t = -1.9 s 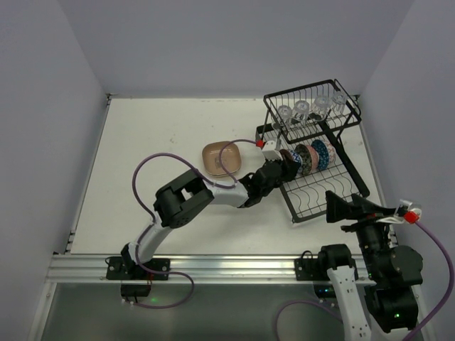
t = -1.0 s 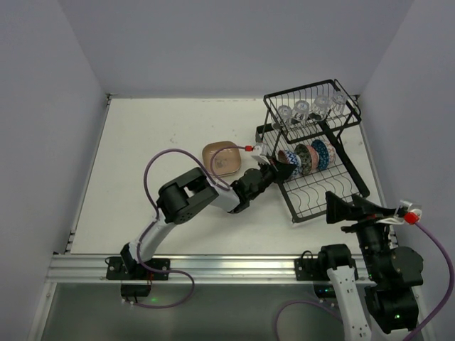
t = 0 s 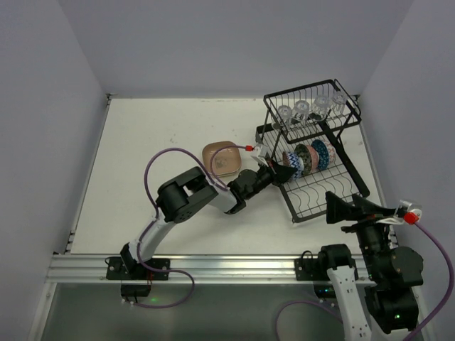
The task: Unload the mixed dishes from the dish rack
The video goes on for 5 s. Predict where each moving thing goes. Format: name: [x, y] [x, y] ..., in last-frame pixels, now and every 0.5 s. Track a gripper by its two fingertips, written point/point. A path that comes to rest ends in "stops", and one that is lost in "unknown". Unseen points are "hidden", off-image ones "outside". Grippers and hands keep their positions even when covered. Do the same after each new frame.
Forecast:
blue zigzag bowl with orange interior: [293, 165] [298, 168] [292, 165] [190, 164] [167, 156] stops
robot's left gripper: [297, 169]/[297, 169] [302, 173]/[302, 173] [298, 174]/[299, 174] [200, 156]/[201, 155] [181, 150]/[181, 150] [180, 157]/[182, 157] [176, 152]/[196, 149] [258, 166]/[283, 172] [296, 174]/[319, 183] [311, 164]/[329, 171] [310, 160]/[323, 166]
robot's right gripper: [329, 192]/[352, 194] [329, 191]/[352, 194] [334, 191]/[358, 194] [337, 191]/[362, 193] [341, 192]/[366, 194] [341, 192]/[366, 194] [340, 191]/[366, 193] [339, 190]/[365, 192] [340, 189]/[367, 192] [345, 192]/[371, 194] [340, 195]/[367, 194]

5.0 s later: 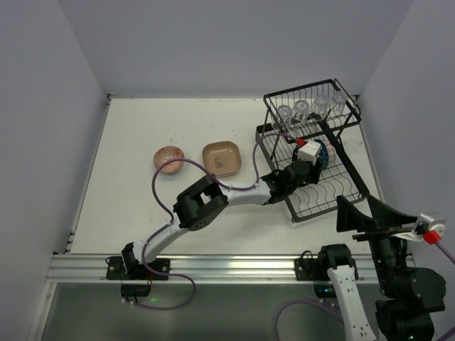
pink bowl with dark floral interior: [306, 159] [306, 159] [305, 157] [304, 156] [306, 157] [309, 159] [313, 167] [250, 168] [165, 148] [166, 153] [167, 155]
robot's left gripper: [310, 160]/[323, 166] [317, 163]/[318, 164] [315, 162]/[316, 162] [314, 162]/[314, 163] [315, 162]/[315, 163] [317, 166]/[318, 167] [321, 177]/[322, 177] [261, 174]/[262, 174] [177, 137]/[178, 136] [180, 152]/[181, 152] [176, 158]/[181, 158]

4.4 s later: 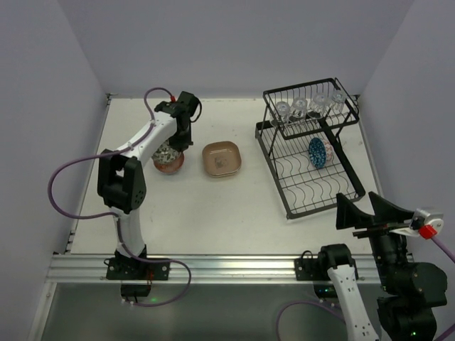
robot's left gripper: [181, 151]/[181, 151] [178, 159]/[179, 159] [170, 150]/[192, 152] [249, 163]/[272, 172] [308, 170]/[330, 180] [323, 164]/[341, 174] [319, 155]/[332, 162] [330, 156]/[335, 159] [332, 157]/[332, 157] [329, 158]/[329, 158] [334, 156]/[334, 156]
robot's right gripper: [339, 193]/[368, 191] [337, 193]/[366, 191] [335, 192]/[363, 189] [333, 187]/[361, 187] [343, 185]/[369, 190] [344, 192]/[371, 195] [337, 197]/[363, 196] [334, 201]/[360, 198] [334, 203]/[360, 199] stops

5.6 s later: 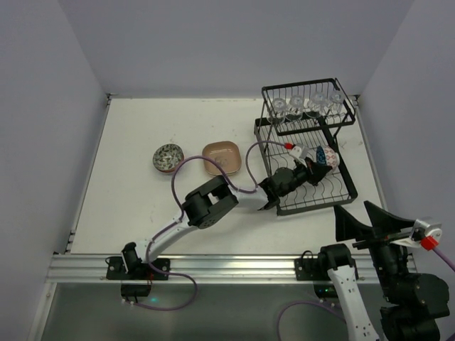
red-and-white bowl with blue interior: [328, 158] [328, 164] [287, 170] hidden [157, 151] [166, 155] stops
robot's left gripper: [332, 166]/[332, 166] [337, 175]/[337, 175] [295, 177]/[295, 177] [172, 145]/[172, 145] [171, 149]/[171, 149] [180, 154]/[180, 154] [181, 156]/[181, 156] [177, 155]/[180, 155] [163, 140]/[181, 142] [140, 161]/[168, 159] [144, 170]/[171, 169]
robot's right gripper: [337, 204]/[363, 200] [340, 203]/[367, 201] [345, 202]/[373, 201] [338, 194]/[366, 193] [335, 193]/[362, 191] [331, 193]/[358, 191] [330, 193]/[358, 191] [330, 193]/[358, 191] [328, 189]/[354, 188] [308, 154]/[330, 156] [295, 91]/[316, 92]

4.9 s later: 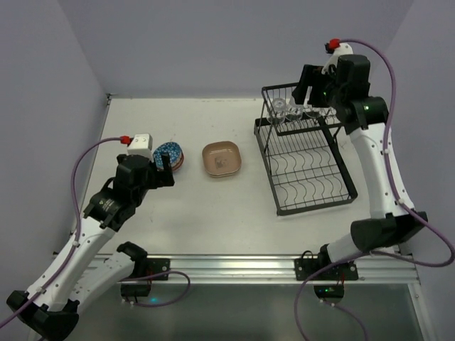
clear drinking glass: [295, 107] [295, 107] [296, 108] [301, 107] [281, 129] [269, 146] [261, 154] [244, 153] [230, 197] stops
robot's left gripper: [144, 170]/[171, 169] [150, 169]/[177, 170] [150, 170]/[177, 170] [151, 169]/[177, 170] [208, 148]/[219, 158] [249, 156]/[250, 172] [263, 167]/[263, 167] [248, 159]/[249, 159] [235, 206]/[235, 206] [237, 206]/[237, 206] [228, 192]/[241, 206]
robot's right gripper: [295, 93]/[316, 94] [289, 96]/[308, 95] [290, 103]/[305, 102] [296, 99]/[311, 99] [288, 122]/[297, 117] [264, 160]/[264, 150] [266, 166]/[266, 151] [294, 139]/[318, 139] [308, 159]/[337, 162] [306, 162]/[335, 163] [305, 162]/[334, 163]

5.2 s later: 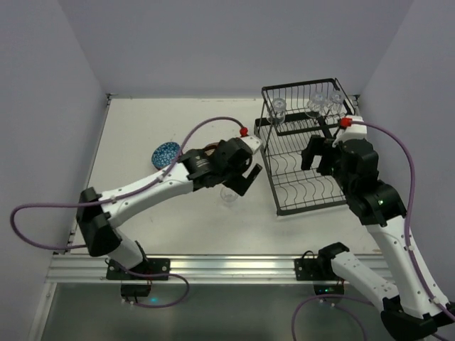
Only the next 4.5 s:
clear drinking glass: [316, 104] [316, 104] [315, 105] [314, 105] [309, 111] [293, 129] [277, 154] [282, 158] [281, 159] [279, 161]
robot's left gripper: [222, 168]/[244, 184] [171, 169]/[198, 177] [170, 181]/[196, 190] [173, 182]/[198, 191] [184, 172]/[209, 179] [256, 159]/[265, 177] [266, 159]/[266, 181] [262, 160]/[262, 183] [271, 171]/[271, 180] [274, 175]/[274, 175]
robot's right gripper: [303, 152]/[332, 154] [308, 94]/[334, 99] [306, 96]/[327, 98] [309, 97]/[323, 99] [312, 93]/[328, 95] [282, 138]/[290, 132] [277, 158]/[279, 147] [285, 162]/[288, 148] [282, 163]/[283, 149] [282, 170]/[282, 155]

